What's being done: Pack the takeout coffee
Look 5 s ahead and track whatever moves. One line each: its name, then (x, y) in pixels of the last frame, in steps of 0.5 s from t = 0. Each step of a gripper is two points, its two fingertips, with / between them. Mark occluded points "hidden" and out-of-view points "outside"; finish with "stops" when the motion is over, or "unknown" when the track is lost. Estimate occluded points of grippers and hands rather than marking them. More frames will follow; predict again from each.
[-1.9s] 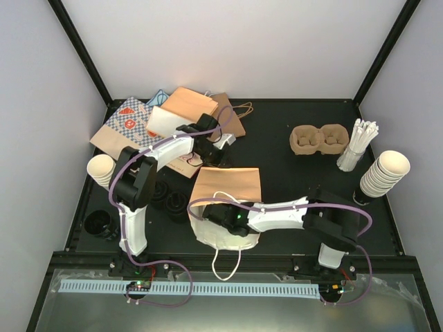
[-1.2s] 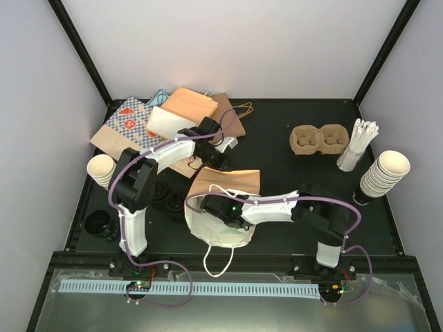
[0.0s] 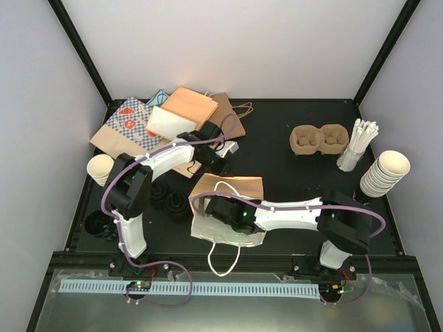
tan paper bag with white handles: (227, 210) (225, 211) (226, 211) (229, 209) (228, 204) (227, 186) (228, 175) (229, 172) stops
robot's left gripper: (234, 176)/(234, 176) (232, 178)/(232, 178) (228, 169)/(231, 170) (204, 146)/(225, 154) (161, 138)/(189, 148) (154, 145)/(182, 156) (160, 153)/(186, 164) (161, 157)/(187, 166) (158, 164)/(183, 173) (159, 170)/(183, 175) (167, 174)/(189, 179)
robot's right gripper: (231, 199)/(231, 199) (228, 203)/(228, 202) (231, 203)/(231, 203) (232, 206)/(232, 205) (230, 198)/(230, 197) (230, 178)/(230, 177) (231, 162)/(231, 159) (236, 135)/(243, 124) (256, 135)/(290, 119) (269, 159)/(302, 149) (273, 162)/(303, 156)

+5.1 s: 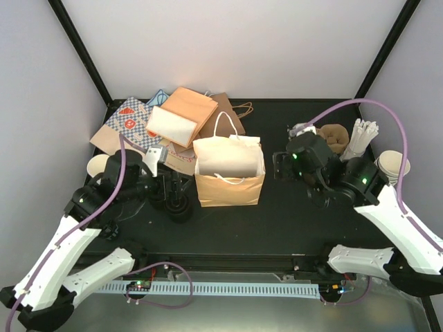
tan paper bag with white handles: (229, 172) (229, 172) (232, 171) (234, 170) (245, 159) (249, 156) stops
robot's left gripper: (170, 175)/(193, 179) (177, 170)/(199, 172) (180, 167)/(203, 171) (178, 166)/(201, 170) (176, 164)/(199, 169) (172, 165)/(196, 169) (157, 172)/(183, 177) (155, 192)/(181, 193) (158, 198)/(185, 198) (154, 187)/(182, 188) (112, 170)/(140, 163)
robot's right gripper: (274, 157)/(301, 154) (261, 149)/(280, 148) (256, 152)/(269, 151) (266, 151)/(266, 150) (276, 133)/(276, 133) (276, 124)/(286, 124) (296, 130)/(308, 131) (290, 163)/(304, 163) (285, 176)/(299, 176) (287, 174)/(305, 175) (288, 168)/(317, 174)

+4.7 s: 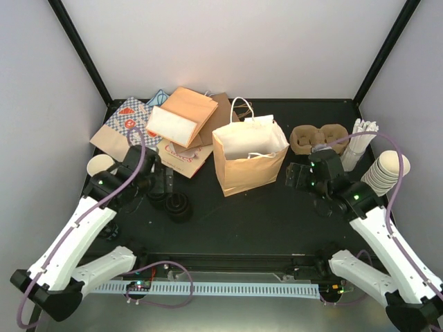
white paper cup: (103, 170) hidden (103, 170) (103, 170) (103, 170) (103, 170) (102, 164) (102, 162) (102, 161) (103, 158) (104, 154)
short stack of white cups: (108, 177) (108, 177) (108, 177) (108, 177) (108, 177) (108, 177) (106, 173) (105, 174) (104, 177) (101, 179) (98, 180)
robot's left gripper: (143, 177)/(172, 177) (101, 166)/(125, 158) (105, 164)/(128, 157) (98, 163)/(121, 154) (103, 160)/(115, 156) (111, 161)/(114, 160) (106, 157)/(107, 157) (106, 158)/(107, 157) (109, 158)/(110, 158) (101, 152)/(102, 151) (104, 142)/(105, 142)
robot's right gripper: (288, 169)/(315, 174) (287, 172)/(315, 177) (285, 176)/(313, 180) (282, 176)/(310, 178) stops

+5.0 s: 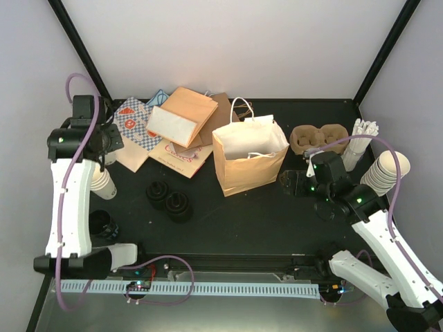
white paper cup: (104, 154) (165, 153) (215, 181) hidden hidden (224, 210) stops
robot's left gripper: (106, 141)/(107, 141) (165, 149)/(165, 149) (219, 186)/(220, 186) (231, 206)/(231, 206) (231, 208)/(236, 213) (222, 200)/(244, 218) (179, 194)/(206, 200) (166, 198)/(193, 202) (167, 198)/(191, 201) (165, 197)/(189, 199) (162, 196)/(188, 197)
robot's right gripper: (280, 177)/(308, 177) (282, 175)/(310, 175) (288, 174)/(317, 176) (288, 176)/(316, 180) (287, 176)/(315, 180) (286, 177)/(314, 181) (284, 180)/(311, 183) stops

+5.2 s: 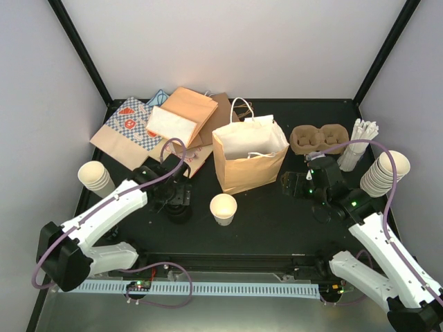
black cup lid: (177, 203) (177, 203) (176, 204) (175, 203) (180, 202) (197, 203) (214, 205) (222, 205) stops
robot's left gripper: (161, 195)/(186, 197) (163, 197)/(187, 198) (164, 199)/(186, 201) (164, 202)/(184, 203) (163, 199)/(184, 200) (181, 200)/(200, 203) (209, 199)/(227, 208) (213, 196)/(231, 206) (214, 197)/(232, 206) stops
robot's right gripper: (282, 178)/(309, 180) (282, 178)/(309, 180) (282, 178)/(309, 180) (282, 178)/(309, 180) (282, 178)/(309, 180) (281, 178)/(308, 180) (279, 179)/(305, 181) (278, 180)/(304, 181) (277, 181)/(303, 182) (270, 188)/(294, 188) (256, 204)/(275, 205)

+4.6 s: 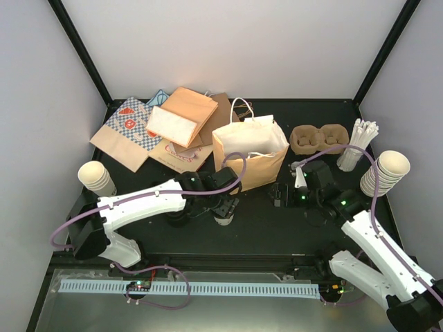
white paper cup: (224, 210) (224, 209) (227, 209) (232, 211) (235, 213) (235, 213) (235, 213) (235, 213) (238, 214) (239, 216) hidden
black cup lid: (224, 205) (224, 205) (227, 205) (233, 207) (236, 210) (236, 210) (235, 210) (236, 210) (238, 211) (240, 213) (240, 214)
robot's left gripper: (215, 197)/(233, 207) (217, 198)/(234, 208) (219, 198)/(236, 209) (229, 200)/(244, 214) (231, 201)/(246, 216) (231, 202)/(245, 216) (230, 202)/(245, 216) (231, 202)/(245, 216) (233, 202)/(248, 217) (235, 203)/(250, 217) (228, 206)/(248, 225)
robot's right gripper: (266, 192)/(289, 193) (254, 208)/(271, 210) (250, 210)/(262, 213) (248, 208)/(257, 211) (248, 208)/(253, 210) (246, 205)/(250, 207) (244, 202)/(248, 204) (240, 198)/(244, 199) (244, 198)/(248, 199) (261, 194)/(269, 194) (266, 193)/(277, 192)

